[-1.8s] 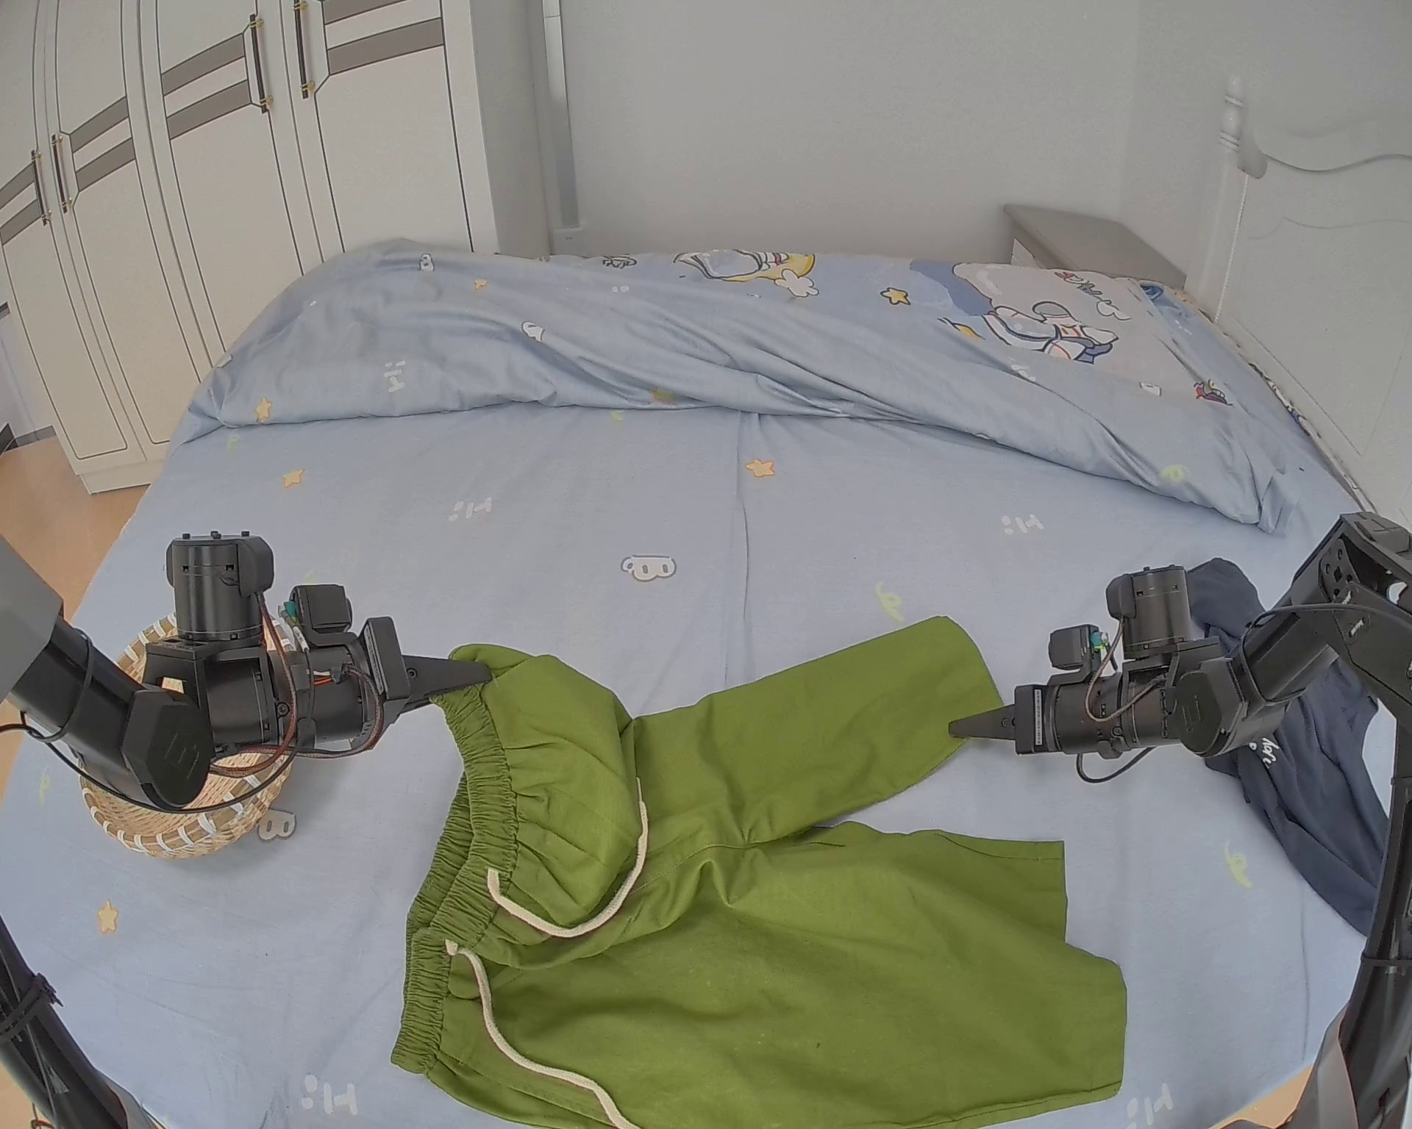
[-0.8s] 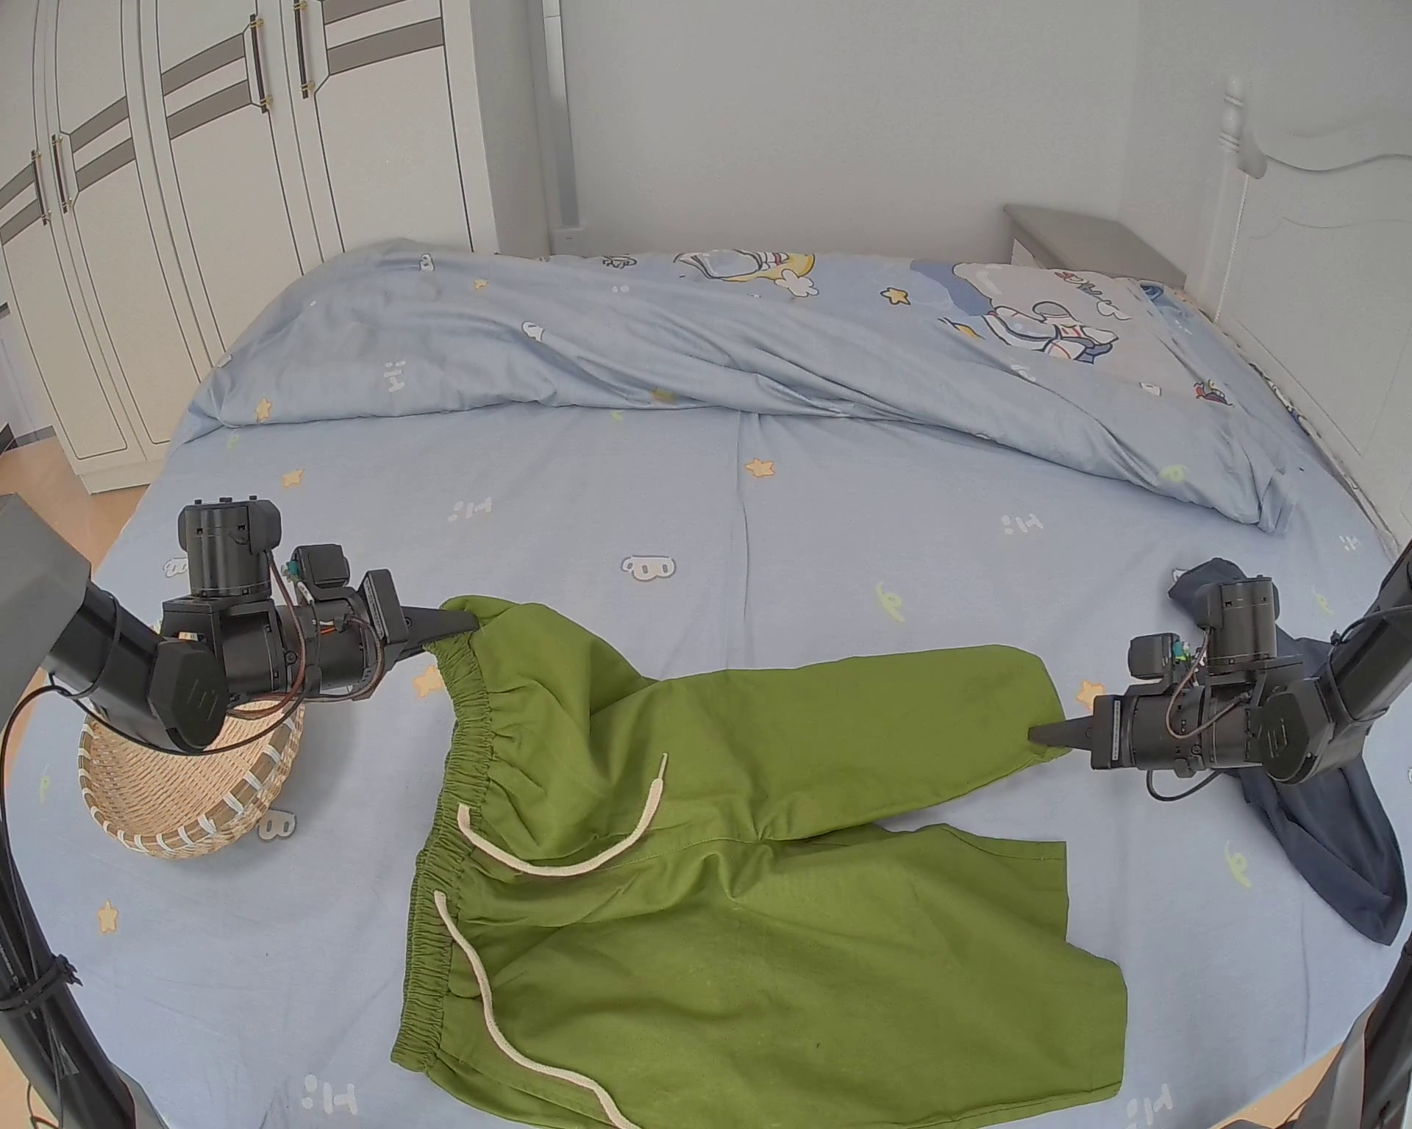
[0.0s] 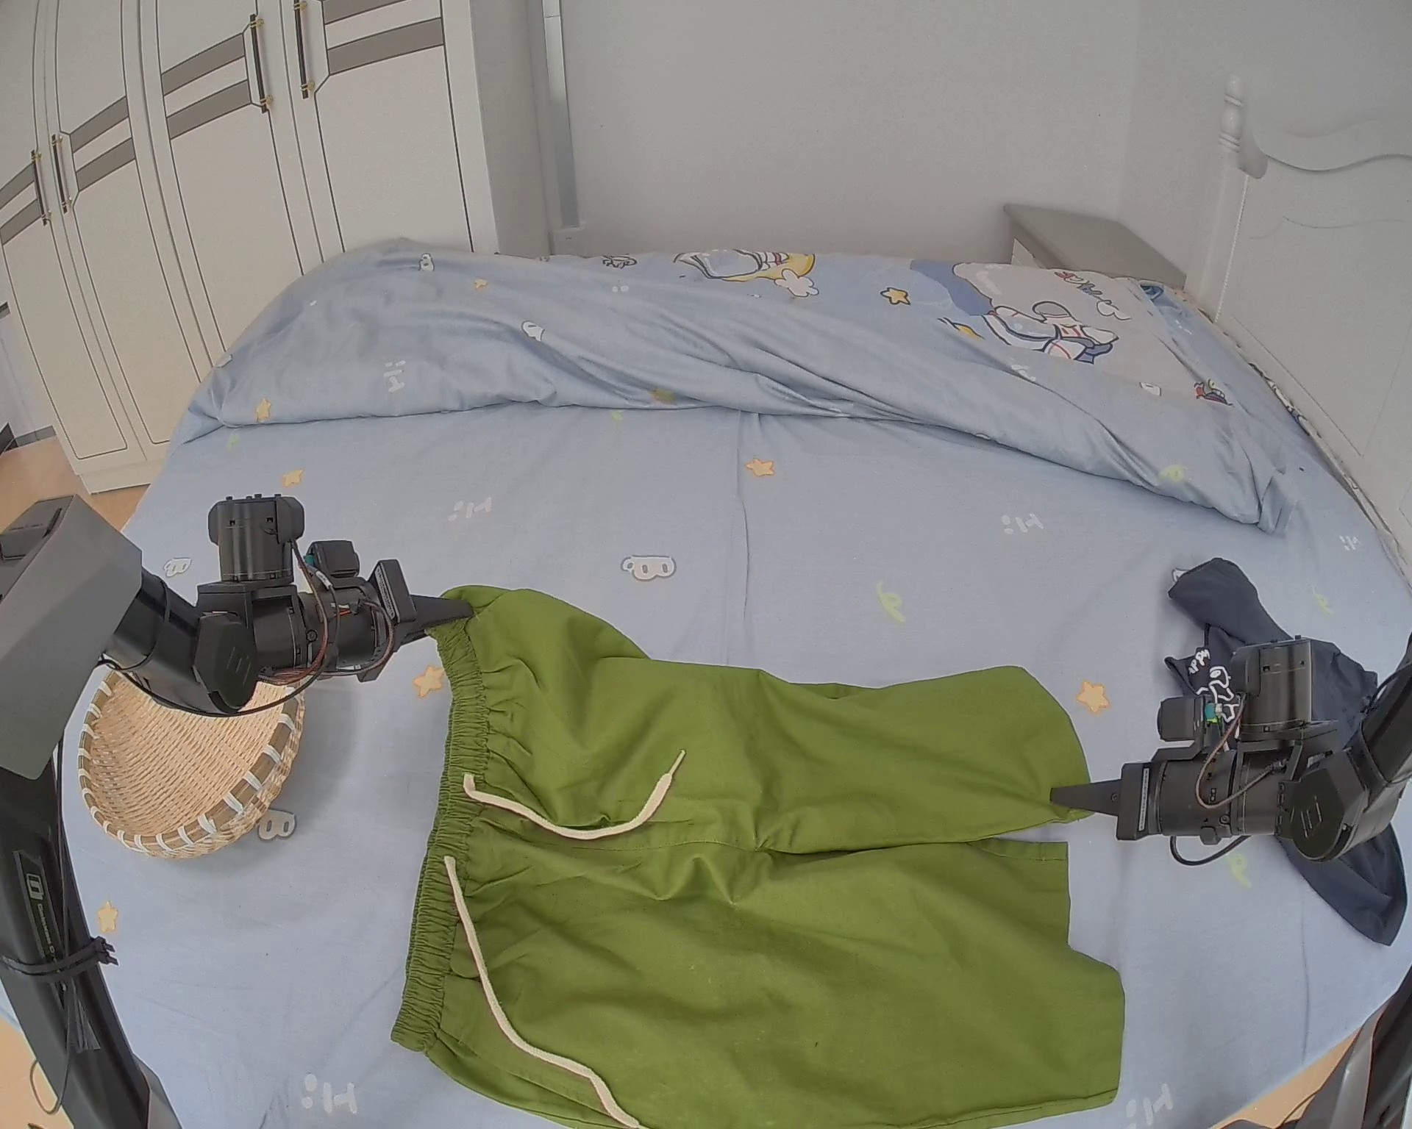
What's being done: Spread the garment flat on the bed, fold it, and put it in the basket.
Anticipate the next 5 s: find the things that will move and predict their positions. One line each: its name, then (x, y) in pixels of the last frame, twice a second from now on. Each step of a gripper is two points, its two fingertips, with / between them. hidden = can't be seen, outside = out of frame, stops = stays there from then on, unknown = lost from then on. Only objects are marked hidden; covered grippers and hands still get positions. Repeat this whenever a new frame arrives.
left gripper: (472, 606)/(468, 613) (474, 613)/(470, 617) (485, 571)/(448, 627) (493, 651)/(446, 713) (500, 763)/(449, 819) (487, 792)/(434, 842) (477, 790)/(424, 839) (472, 787)/(420, 836) (471, 785)/(420, 834) (454, 764)/(407, 816) (422, 731)/(384, 791)
right gripper: (1048, 794)/(1052, 798) (1061, 825)/(1063, 829) (1041, 830)/(1071, 836) (1041, 843)/(1074, 849) (1047, 857)/(1076, 862) (1011, 885)/(1045, 887) (1019, 882)/(1037, 885) (1051, 850)/(1055, 854) (1074, 808)/(1086, 814) (1071, 763)/(1093, 772) (1067, 675)/(1084, 687)

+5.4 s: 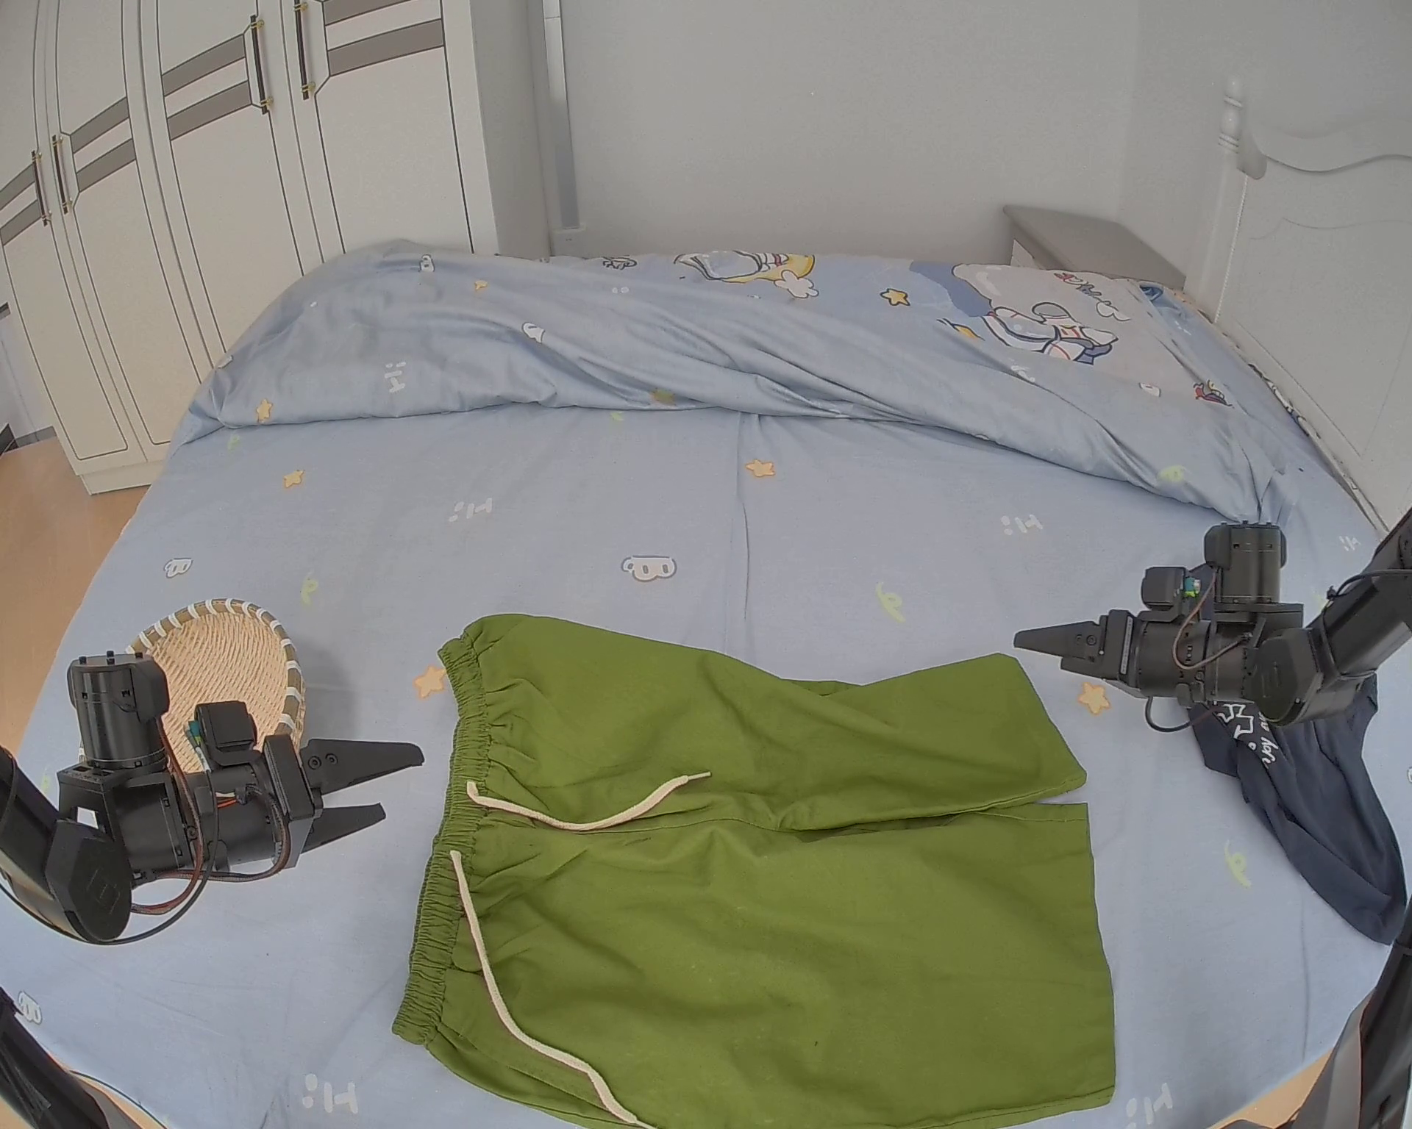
green shorts: (748, 880) (748, 880) (748, 880) (746, 884) (736, 900) (728, 917) stops
right gripper: (1013, 639)/(1059, 664) (997, 655)/(1028, 671) (980, 670)/(996, 679) (974, 709)/(977, 714) (972, 811)/(976, 815) (972, 879)/(987, 875) (979, 889)/(1022, 864) (985, 877)/(1044, 843) (979, 841)/(1037, 817) (963, 827)/(1017, 812) (949, 823)/(999, 813)

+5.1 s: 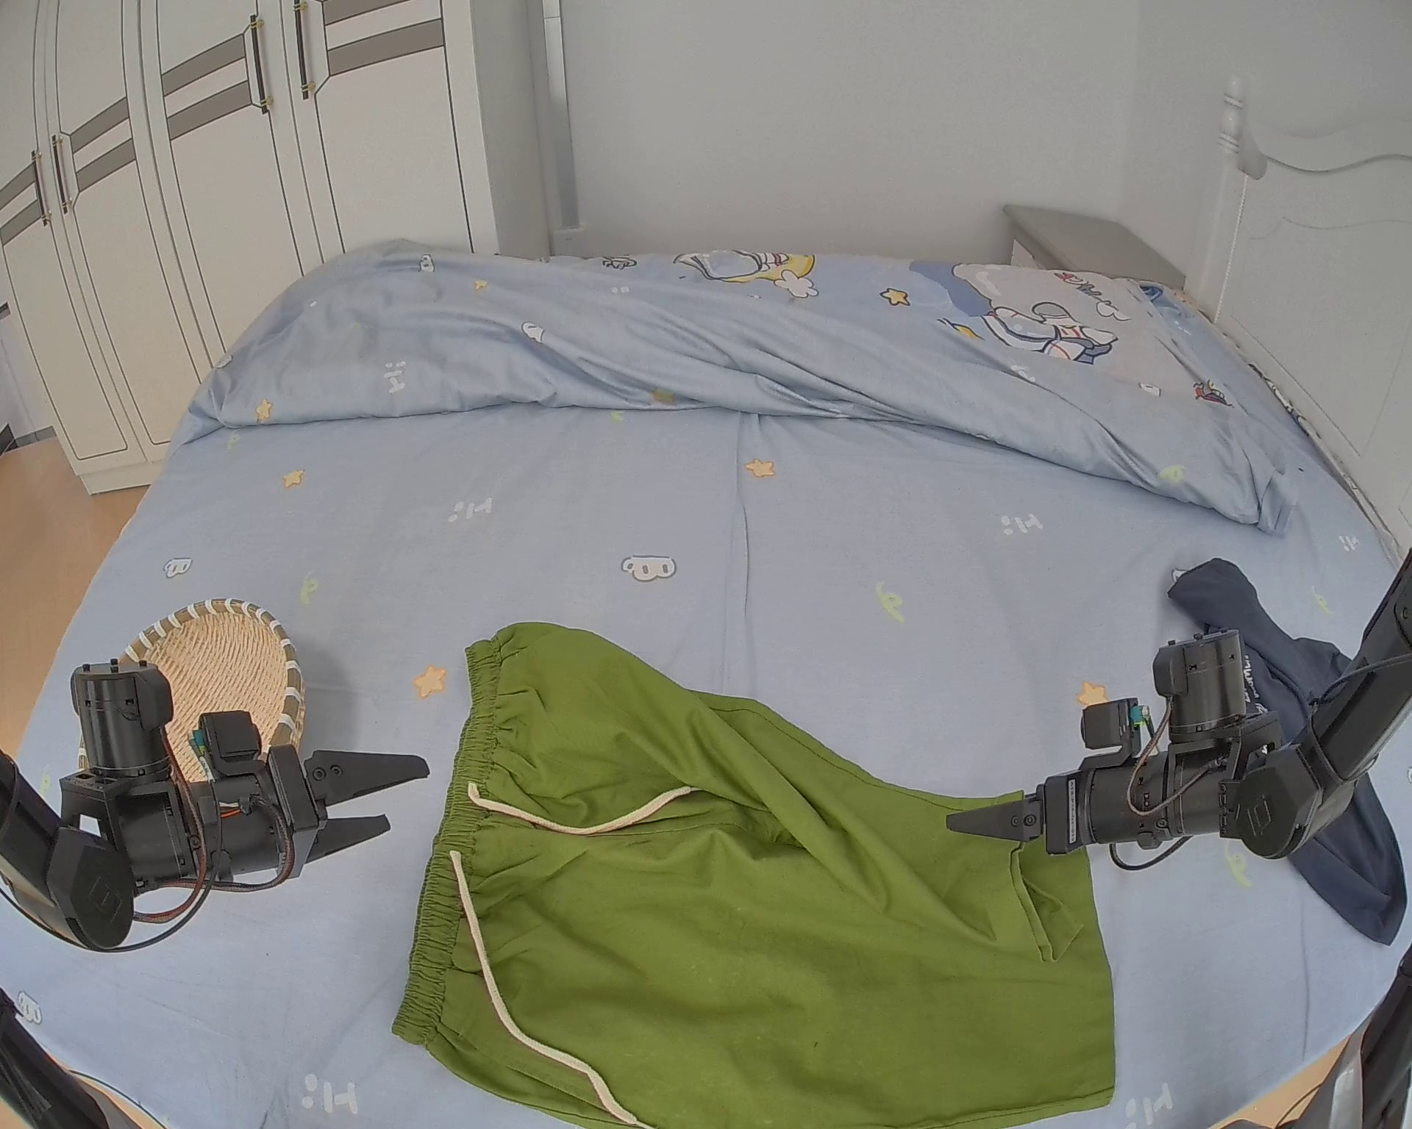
green shorts: (728, 917) (728, 915) (737, 907) (746, 895) (757, 872) (763, 854) (763, 848) (759, 854) stops
left gripper: (428, 767)/(391, 825) (428, 765)/(388, 822) (426, 761)/(387, 819) (421, 756)/(384, 813) (409, 742)/(371, 801) (407, 743)/(370, 804) (410, 752)/(372, 812) (413, 761)/(374, 818) (410, 764)/(372, 819) (398, 778)/(363, 826) (412, 854)/(379, 884)
right gripper: (946, 822)/(995, 814) (975, 816)/(980, 818) (981, 763)/(984, 767) (986, 703)/(988, 708) (985, 615)/(988, 620) (984, 553)/(988, 558) (984, 529)/(988, 533) (960, 525)/(982, 534) (962, 531)/(997, 541) (1000, 630)/(1039, 637) (1051, 813)/(1082, 816)

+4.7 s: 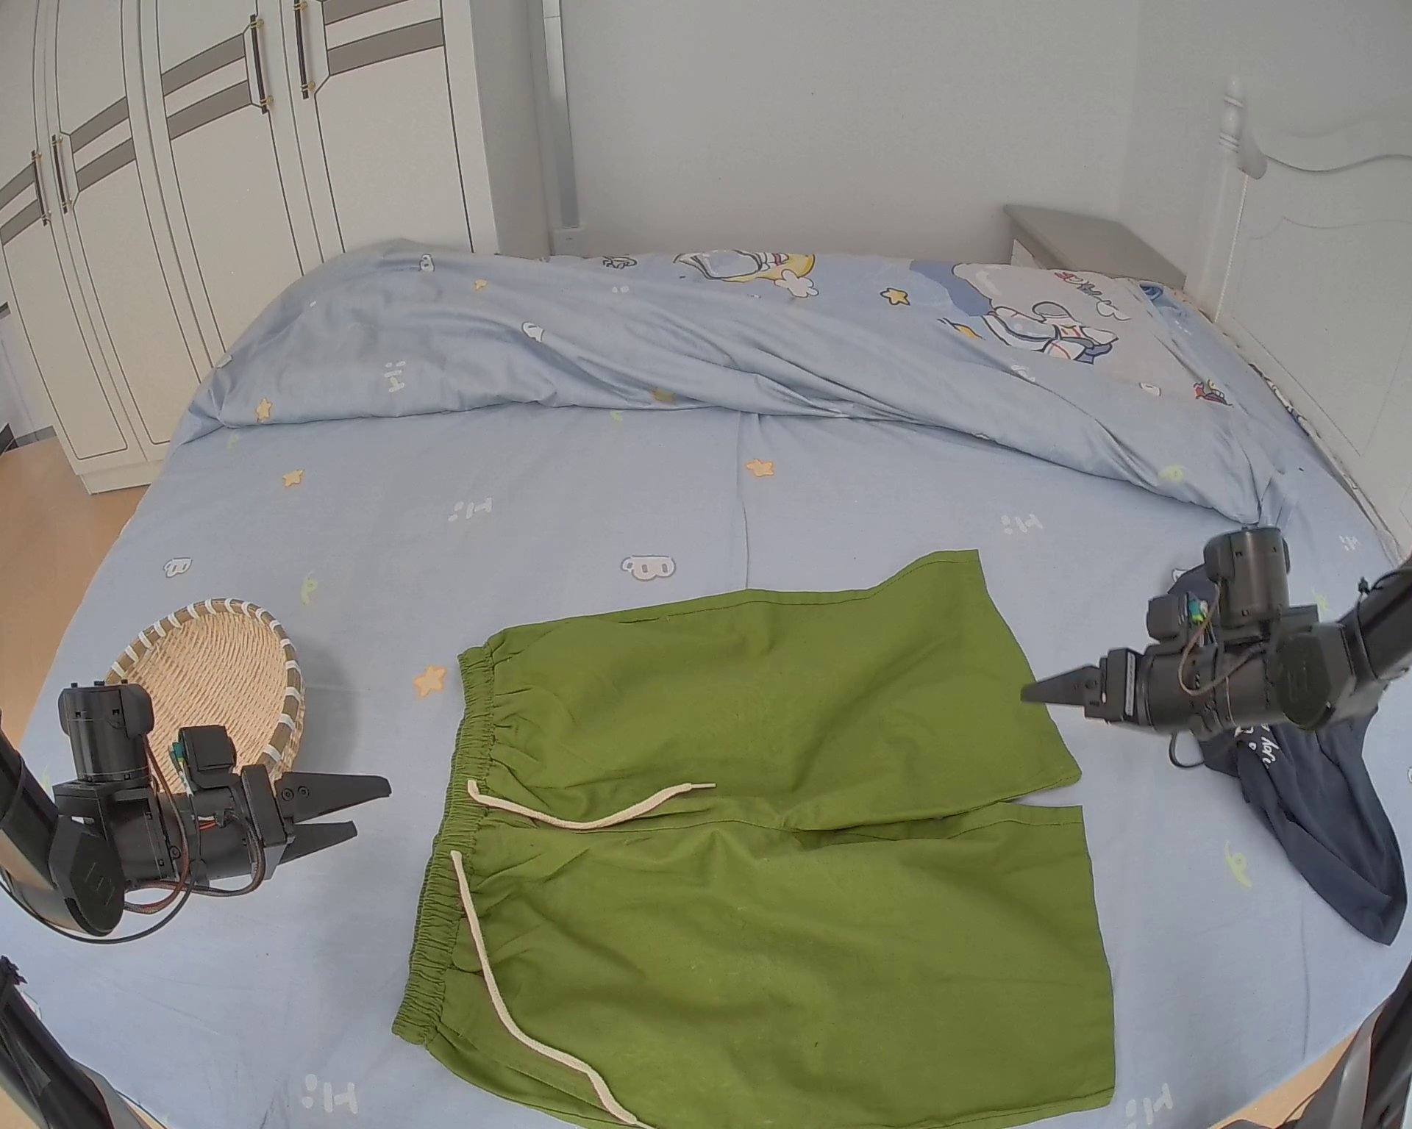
left gripper: (393, 787)/(357, 831) (424, 899)/(393, 919) (454, 995)/(424, 996) (474, 1028)/(440, 1024) (483, 1000)/(447, 1003) (477, 995)/(448, 998) (466, 995)/(449, 997) (455, 995)/(450, 997) stops
right gripper: (1019, 692)/(1059, 699) (1072, 894)/(1098, 895) (1103, 1020)/(1122, 1017) (1105, 1030)/(1125, 1025) (1111, 1030)/(1131, 1025) (1098, 1049)/(1117, 1043) (1081, 1072)/(1098, 1065) (1063, 1096)/(1079, 1087) (1037, 1098)/(1057, 1092) (1019, 1103)/(1046, 1092) (1045, 1087)/(1055, 1084)

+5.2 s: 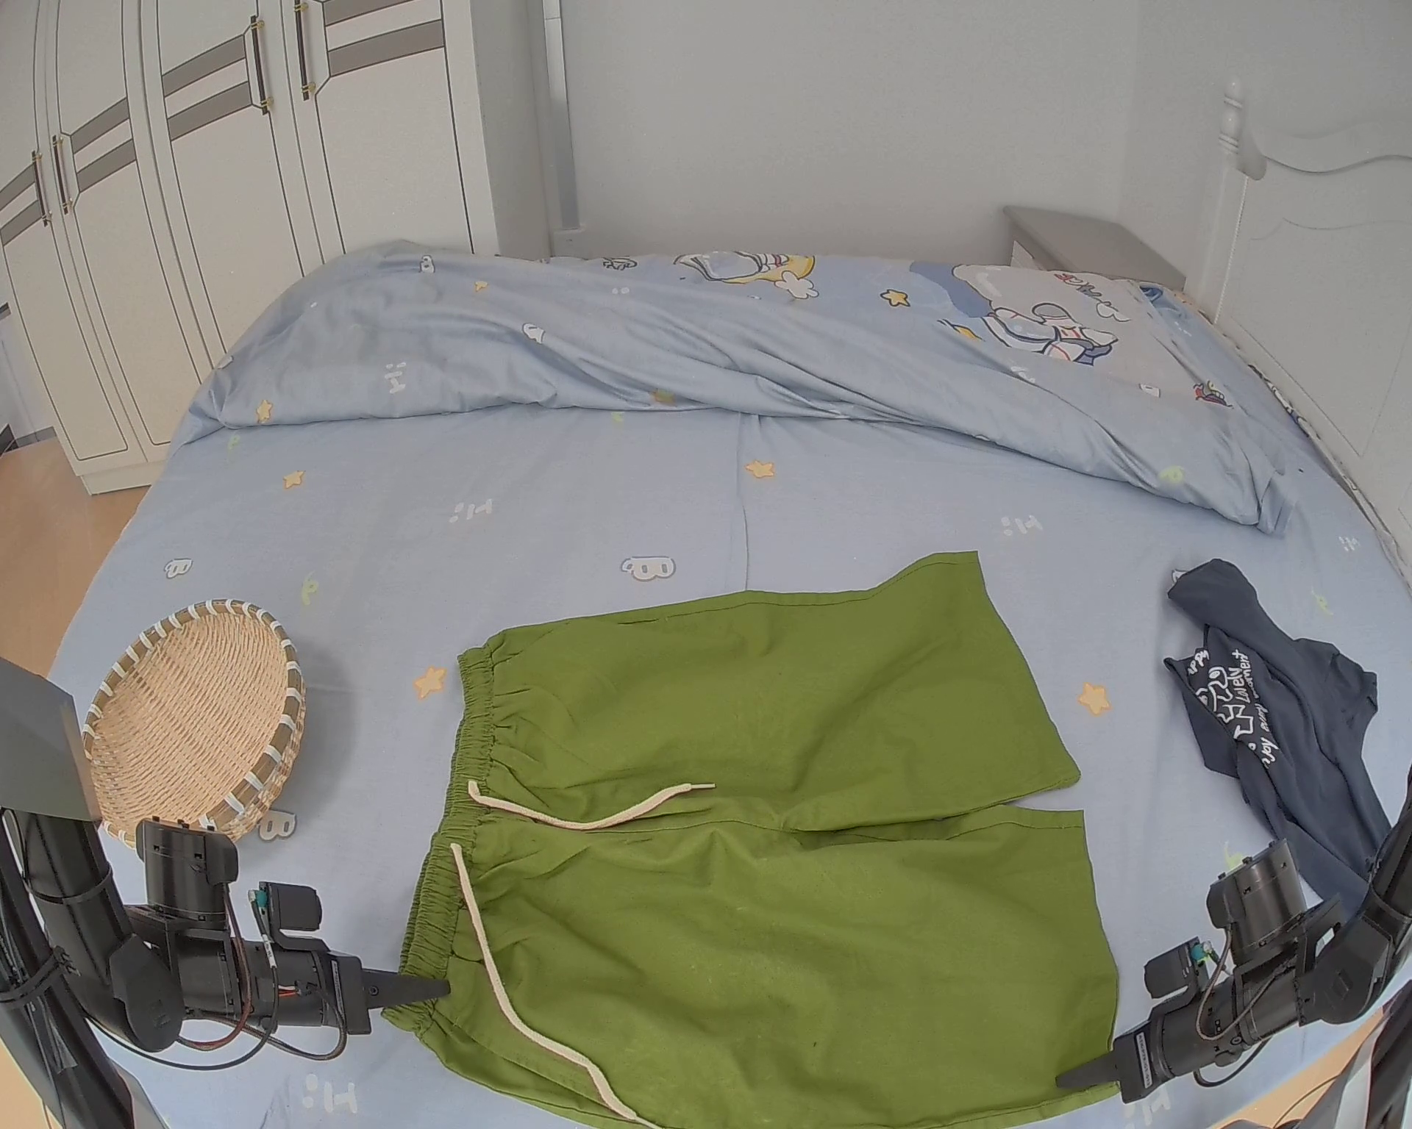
green shorts: (757, 858) (761, 844) (772, 803) (781, 697) (779, 686) (766, 675) (757, 675) stops
left gripper: (450, 988)/(446, 992) (455, 939)/(450, 944) (457, 858)/(452, 862) (452, 651)/(448, 657) (474, 598)/(470, 604) (470, 582)/(466, 589) (479, 576)/(474, 582) (488, 580)/(483, 587) (501, 558)/(450, 639) (492, 602)/(441, 684) (520, 650)/(472, 714)
right gripper: (1055, 1080)/(1059, 1080) (1081, 1032)/(1086, 1034) (1116, 847)/(1119, 851) (1121, 602)/(1123, 609) (1068, 525)/(1070, 531) (1035, 525)/(1039, 531) (1017, 531)/(1021, 538) (999, 553)/(1004, 560) (966, 582)/(1008, 591) (1015, 657)/(1072, 688) (1033, 688)/(1086, 721)

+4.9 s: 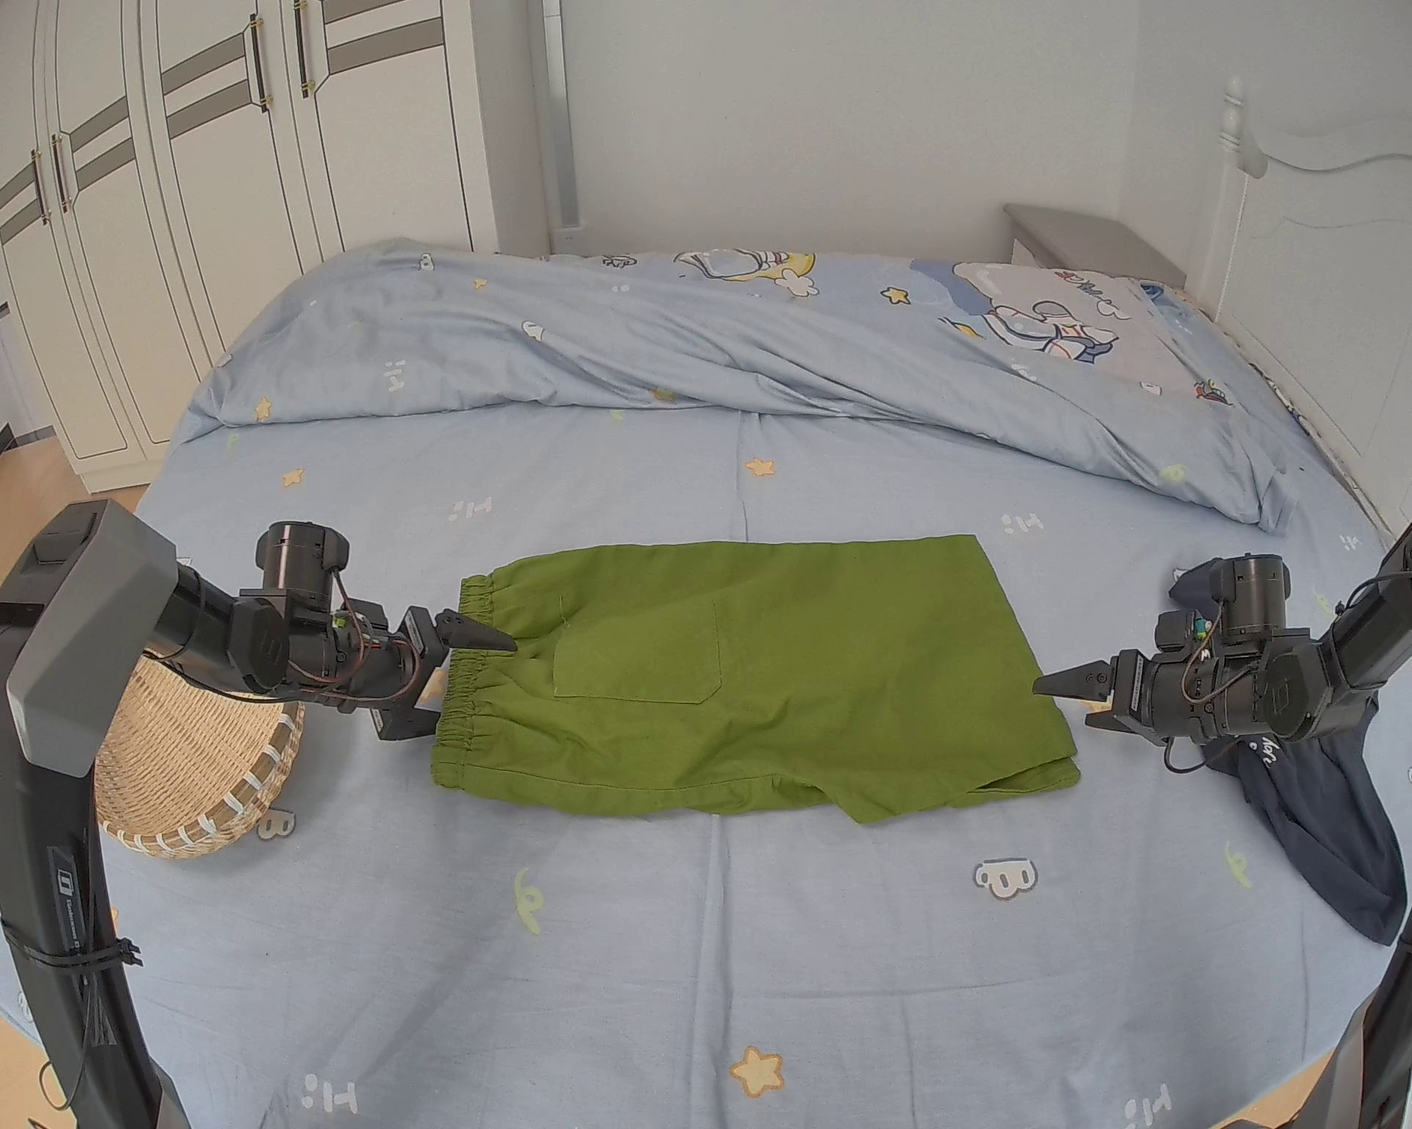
green shorts: (746, 677) (746, 677) (746, 677) (745, 678) (744, 680) (748, 685) (756, 691) (763, 697) (772, 767) (777, 853) (777, 878)
left gripper: (518, 644)/(463, 719) (526, 677)/(509, 695) (526, 684)/(518, 690) (525, 684)/(518, 690) (523, 684)/(517, 690) (523, 688)/(516, 694) (523, 694)/(516, 700) (523, 701)/(516, 706) (507, 752)/(501, 756) (501, 844)/(494, 847) (529, 844)/(452, 895)
right gripper: (1032, 686)/(1086, 719) (1034, 695)/(1086, 728) (1013, 676)/(1063, 708) (973, 673)/(1026, 700) (960, 674)/(1013, 702) (969, 683)/(1011, 706) (992, 698)/(1015, 712) (1015, 712)/(1019, 717) (1063, 798)/(1068, 803) (1088, 886)/(1092, 889) (1086, 902)/(1125, 904)

